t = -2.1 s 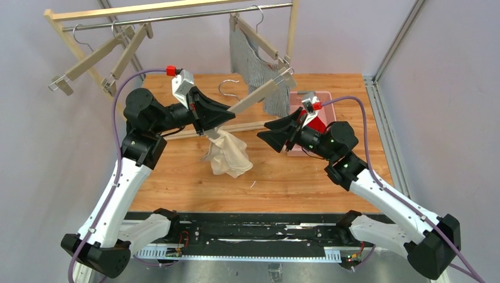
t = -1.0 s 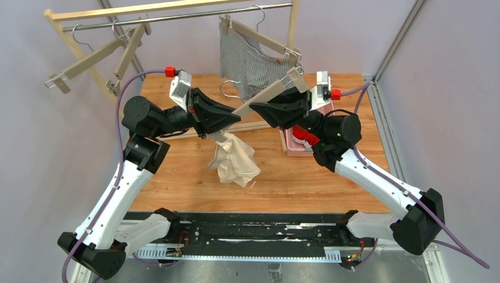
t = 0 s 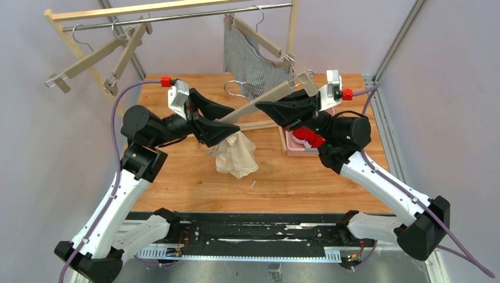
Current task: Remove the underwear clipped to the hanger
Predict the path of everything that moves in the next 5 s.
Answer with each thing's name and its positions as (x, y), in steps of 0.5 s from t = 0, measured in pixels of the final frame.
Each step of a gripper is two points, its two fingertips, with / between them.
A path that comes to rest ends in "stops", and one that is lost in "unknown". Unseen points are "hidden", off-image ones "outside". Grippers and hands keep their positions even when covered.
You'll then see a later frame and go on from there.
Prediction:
beige underwear: (235, 154) (242, 171) (246, 181) (246, 181) (246, 181) (246, 181) (246, 181) (248, 182) (270, 158) (306, 133) (316, 128)
grey striped underwear: (254, 64) (254, 64) (255, 64) (253, 65) (255, 67) (256, 72) stops
wooden clip hanger: (261, 102) (265, 101) (267, 101) (266, 100) (261, 96) (216, 85) (200, 97) (187, 92) (181, 60) (182, 46) (182, 43)
robot's left gripper: (235, 110)/(240, 126) (238, 120)/(239, 125) (233, 108)/(237, 120) (242, 116)/(242, 118) (240, 118)/(240, 119) (197, 114)/(198, 115) (177, 131)/(178, 132) (184, 107)/(185, 107) (178, 78)/(179, 78) (179, 64)/(180, 64) (179, 61)/(180, 61)
robot's right gripper: (257, 100)/(257, 98) (261, 99)/(262, 97) (262, 101)/(262, 99) (259, 100)/(260, 98) (258, 107)/(261, 90) (253, 132)/(269, 114) (248, 175)/(262, 156) (254, 187)/(256, 184) (276, 155)/(277, 154) (332, 122)/(333, 122) (325, 119)/(327, 119)

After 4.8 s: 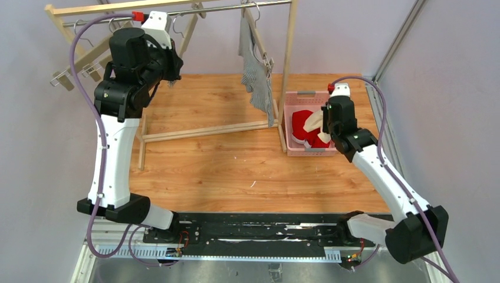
beige underwear: (319, 127) (309, 130) (304, 132) (303, 133) (304, 132) (307, 131) stops
wooden clip hanger: (184, 42) (179, 44) (176, 44) (174, 44) (171, 46) (169, 48) (168, 47) hidden hidden (170, 45) (170, 45)
robot's left gripper: (179, 60)/(180, 61) (175, 67)/(176, 67) (174, 57)/(174, 58) (173, 59)/(173, 59) (160, 58)/(173, 57) (148, 66)/(159, 67) (200, 65)/(209, 71) (225, 35)/(238, 41) (222, 27)/(241, 33) (234, 29)/(251, 35) (235, 31)/(248, 36)
robot's right gripper: (330, 119)/(331, 119) (316, 123)/(318, 123) (312, 132)/(313, 132) (311, 131)/(312, 131) (303, 131)/(319, 129) (323, 105)/(326, 105) (301, 95)/(302, 95) (277, 89)/(277, 88) (270, 91)/(270, 91) (272, 95)/(273, 95) (273, 97)/(274, 96)

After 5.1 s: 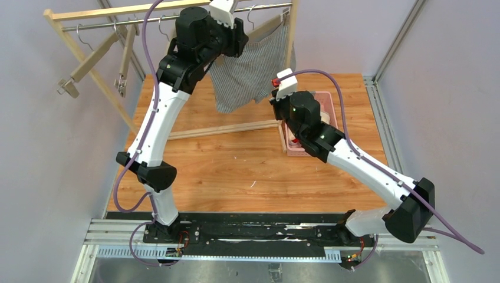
grey striped underwear: (250, 70) (256, 60) (252, 58) (245, 60) (238, 69) (229, 113) (226, 157) (242, 163) (238, 163) (206, 179) (227, 164)
wooden clip hanger: (252, 36) (246, 34) (242, 33) (235, 37) (229, 46) (226, 90) (229, 135) (242, 138) (245, 136) (247, 133) (252, 117)
robot's left gripper: (236, 32)/(248, 37) (244, 42)/(244, 43) (242, 40)/(243, 40) (233, 44)/(234, 45) (226, 56)/(227, 57) (218, 97)/(218, 97) (220, 144)/(220, 145) (232, 146)/(232, 147) (233, 146)/(234, 146) (235, 143)/(235, 143) (242, 129)/(242, 130)
robot's right gripper: (274, 96)/(274, 96) (275, 96)/(276, 96) (275, 99)/(276, 98) (275, 101)/(276, 101) (275, 102)/(276, 102) (277, 106)/(279, 105) (291, 119)/(307, 108) (280, 130)/(287, 114) (279, 123)/(280, 118) (280, 120)/(283, 113) (284, 117)/(292, 106)

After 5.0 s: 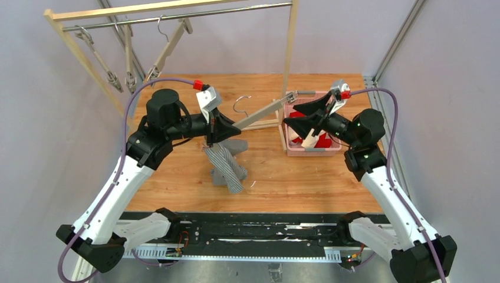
grey striped underwear: (227, 163) (236, 172) (240, 164) (241, 165) (242, 165) (240, 165) (241, 166) (249, 163) (249, 177) stops
wooden clip hanger: (252, 118) (258, 108) (260, 102) (259, 98) (259, 96) (258, 97) (258, 100) (265, 102) stops
robot's left gripper: (241, 130)/(241, 130) (249, 121)/(250, 121) (252, 117)/(253, 118) (252, 116)/(252, 116) (250, 112)/(251, 113) (250, 115)/(250, 115) (248, 114)/(250, 121) (240, 119)/(245, 129) (240, 120)/(244, 129) (240, 114)/(243, 123) (247, 123)/(247, 124)
robot's right gripper: (285, 118)/(293, 106) (282, 106)/(285, 94) (266, 107)/(265, 95) (259, 101)/(259, 95) (256, 95)/(256, 91) (254, 98)/(254, 87) (251, 99)/(251, 97) (260, 102)/(260, 99) stops

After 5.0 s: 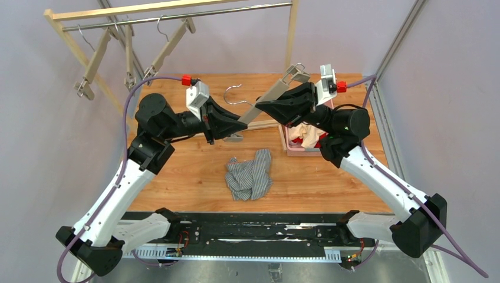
grey striped underwear: (249, 177) (249, 177) (249, 177) (250, 178) (275, 162) (310, 137) (315, 133) (312, 133) (307, 132) stops
wooden clip hanger: (263, 102) (235, 85) (226, 86) (222, 76) (218, 62) (210, 47) (205, 40) (205, 38) (204, 38) (196, 42) (182, 52)
robot's left gripper: (247, 123)/(247, 124) (225, 104)/(225, 105) (216, 113)/(216, 113) (216, 97)/(217, 97) (211, 77)/(212, 77) (203, 68)/(204, 68) (201, 58)/(202, 58) (203, 51)/(204, 51) (203, 53)/(204, 53) (193, 55)/(203, 56) (173, 55)/(190, 57)
robot's right gripper: (256, 101)/(257, 99) (254, 116)/(264, 99) (250, 175)/(261, 160) (254, 190)/(255, 189) (278, 156)/(278, 155) (330, 122)/(331, 122) (336, 115)/(337, 115) (329, 120)/(330, 120) (313, 113)/(314, 113) (303, 127)/(306, 127) (305, 117)/(321, 114)

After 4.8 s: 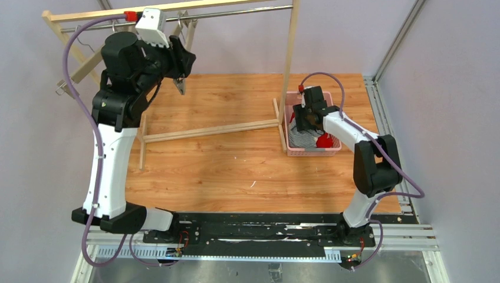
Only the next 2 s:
wooden clip hanger: (187, 48) (179, 56) (182, 52) stops
robot's left gripper: (181, 53)/(195, 55) (174, 56)/(191, 58) (156, 46)/(178, 48) (150, 63)/(167, 65) (133, 106)/(166, 110)
robot's right gripper: (300, 126)/(314, 124) (309, 110)/(326, 107) (309, 114)/(326, 110) (312, 112)/(330, 109) (340, 115)/(365, 115)

